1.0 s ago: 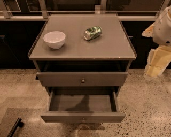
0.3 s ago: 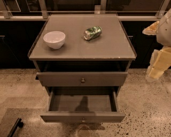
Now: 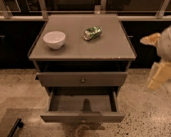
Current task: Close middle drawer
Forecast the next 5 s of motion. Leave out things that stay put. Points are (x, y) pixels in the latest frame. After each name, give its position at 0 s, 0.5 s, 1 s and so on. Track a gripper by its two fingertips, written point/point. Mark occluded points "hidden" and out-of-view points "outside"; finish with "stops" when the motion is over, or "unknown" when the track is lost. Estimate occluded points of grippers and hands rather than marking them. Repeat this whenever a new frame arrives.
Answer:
grey drawer with metal knob: (83, 104) (83, 104) (83, 104) (83, 104) (83, 104) (83, 104) (83, 104) (83, 104) (83, 104) (83, 101) (83, 97)
robot gripper: (141, 41)/(148, 90) (129, 73)/(130, 116) (122, 91)/(120, 122) (116, 101)/(115, 118) (110, 111)/(110, 115) (109, 113)/(109, 115) (108, 117)/(108, 119) (104, 121)/(104, 123) (103, 121)/(103, 123) (104, 116)/(103, 119) (104, 111)/(104, 113)

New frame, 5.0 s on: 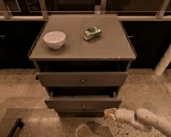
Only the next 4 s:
grey drawer with metal knob: (83, 97) (83, 97) (83, 95) (83, 94) stops
robot gripper: (104, 111)/(104, 113) (101, 106)/(101, 108) (100, 103)/(100, 104) (100, 99)/(100, 101) (99, 97)/(100, 98) (104, 99)/(104, 101) (110, 104)/(110, 106) stops

